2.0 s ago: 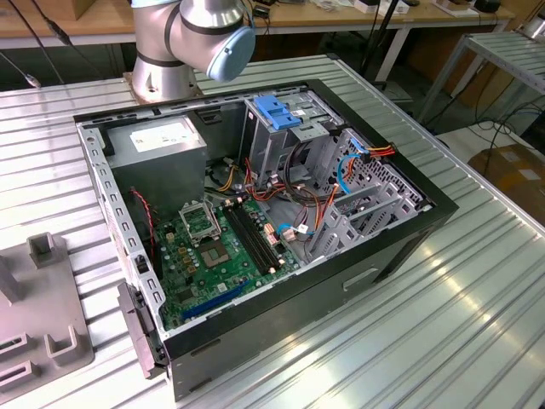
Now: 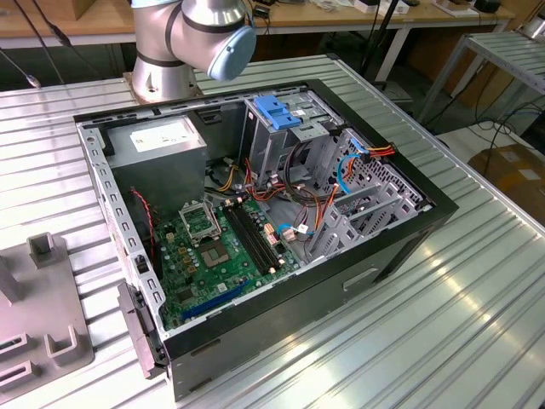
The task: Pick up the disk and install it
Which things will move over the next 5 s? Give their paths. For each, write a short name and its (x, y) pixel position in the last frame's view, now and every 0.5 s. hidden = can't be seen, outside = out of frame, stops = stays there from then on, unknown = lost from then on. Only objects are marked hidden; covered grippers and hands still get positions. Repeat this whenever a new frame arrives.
hard disk in blue caddy: hidden hidden hidden hidden hidden (2, 156) (5, 147) (6, 142) (7, 138) (7, 134) (8, 131)

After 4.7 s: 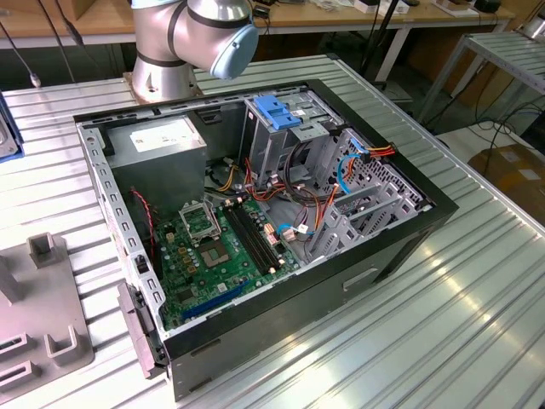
hard disk in blue caddy: (8, 132) (8, 131) (9, 126) (10, 119) (14, 109) (18, 99) (22, 89) (25, 82) (29, 80) (33, 77) (35, 75)

